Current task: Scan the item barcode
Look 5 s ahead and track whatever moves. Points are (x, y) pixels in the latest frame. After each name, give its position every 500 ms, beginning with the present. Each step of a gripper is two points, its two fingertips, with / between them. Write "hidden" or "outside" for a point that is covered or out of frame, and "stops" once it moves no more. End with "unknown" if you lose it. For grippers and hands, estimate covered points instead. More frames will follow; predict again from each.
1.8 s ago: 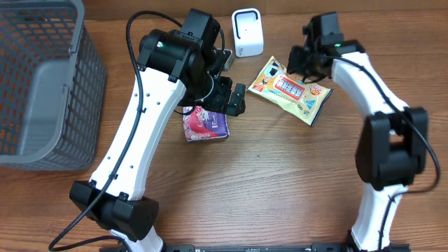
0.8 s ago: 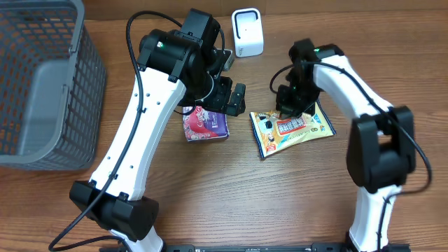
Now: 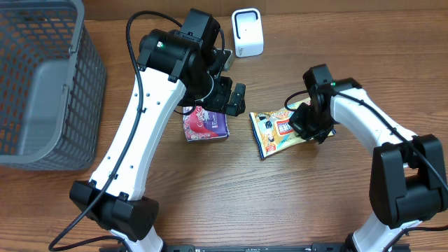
yellow snack bag: (291, 129) (299, 128) (308, 126) (318, 124) (323, 122) (323, 122) (323, 122) (317, 119) (309, 113) (300, 107) (292, 112)
robot's right gripper: (297, 135)/(297, 135) (311, 129)/(311, 129) (328, 104)/(334, 107) (329, 135)/(329, 135) (333, 138)/(333, 139) (296, 113)/(327, 121) (293, 121)/(327, 122) (302, 123)/(322, 124) (308, 127)/(321, 128) (304, 112)/(304, 112) (279, 107)/(279, 107)

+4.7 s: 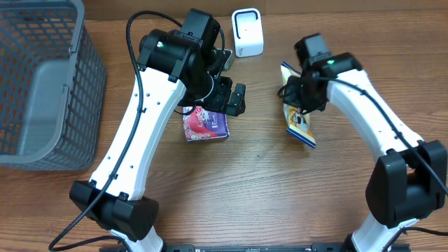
yellow snack bag: (298, 105) (289, 115) (299, 117) (316, 116) (317, 118) (329, 136) (332, 140) (332, 140) (309, 123) (287, 107) (278, 110)
robot's right gripper: (292, 102)/(292, 102) (277, 119)/(277, 119) (329, 110)/(340, 120) (330, 105)/(344, 113) (321, 123)/(321, 123) (328, 120)/(338, 124) (302, 142)/(329, 144) (310, 142)/(329, 145) (322, 141)/(322, 141) (281, 109)/(282, 109) (268, 117)/(268, 117)

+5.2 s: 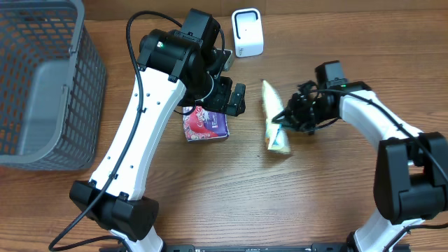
yellow snack bag: (276, 118) (328, 114) (305, 99) (284, 112) (276, 127) (274, 130) (273, 130) (286, 124) (321, 116) (322, 126) (301, 141)
robot's right gripper: (276, 122)/(276, 123) (323, 118)/(325, 119) (308, 102)/(308, 102) (274, 118)/(274, 119) (315, 120)/(329, 139) (308, 114)/(332, 132) (277, 131)/(297, 146) (295, 141)/(295, 141) (347, 111)/(347, 111) (321, 108)/(321, 108) (272, 121)/(298, 125)

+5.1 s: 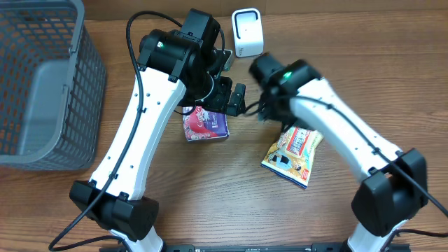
yellow snack bag: (297, 143) (297, 143) (297, 143) (295, 141) (292, 121) (289, 90) (272, 51) (255, 30) (248, 38) (254, 40) (354, 43)
robot's right gripper: (273, 116)/(308, 123) (307, 117)/(338, 129) (296, 142)/(320, 152) (298, 140)/(314, 147) (306, 142)/(306, 142) (291, 102)/(291, 102) (290, 39)/(290, 39) (259, 37)/(259, 37) (249, 42)/(249, 42) (255, 42)/(255, 42) (373, 21)/(373, 21)

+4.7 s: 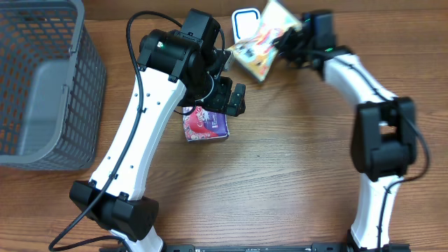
yellow snack bag: (265, 41) (414, 44) (427, 76) (440, 107) (442, 120) (440, 122) hidden hidden hidden hidden hidden
robot's left gripper: (204, 104)/(241, 110) (204, 104)/(241, 110) (204, 104)/(241, 110) (204, 104)/(241, 110) (204, 104)/(241, 110) (204, 104)/(241, 110) (204, 104)/(241, 110) (208, 95)/(244, 101) (173, 96)/(212, 95) (178, 111)/(184, 110) (186, 121)/(186, 121)
robot's right gripper: (278, 41)/(278, 41) (436, 53)/(436, 53) outside outside outside (386, 32)/(404, 57) (298, 56)/(325, 67) (308, 57)/(336, 69) stops

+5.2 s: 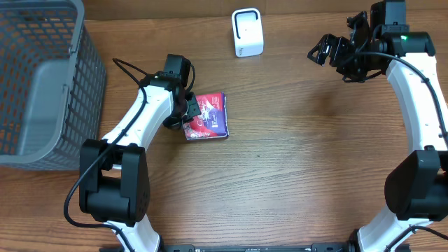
red and purple packet: (205, 116) (216, 115) (227, 113) (238, 112) (248, 111) (258, 109) (260, 109) (260, 109) (261, 109) (264, 110) (269, 112)
robot's left gripper: (188, 118)/(188, 118) (222, 122)/(222, 122) (216, 118)/(217, 118) (208, 114)/(208, 114) (228, 105)/(228, 105) (228, 110)/(228, 110) (163, 82)/(198, 75) (147, 89)/(184, 80) stops
robot's right gripper: (309, 57)/(336, 69) (309, 57)/(336, 69) (309, 57)/(336, 69) (309, 57)/(336, 69) (309, 57)/(336, 69) (309, 57)/(336, 69) (309, 56)/(336, 68) (293, 70)/(319, 82) (264, 114)/(281, 118) (277, 115)/(294, 120) (277, 102)/(300, 105)

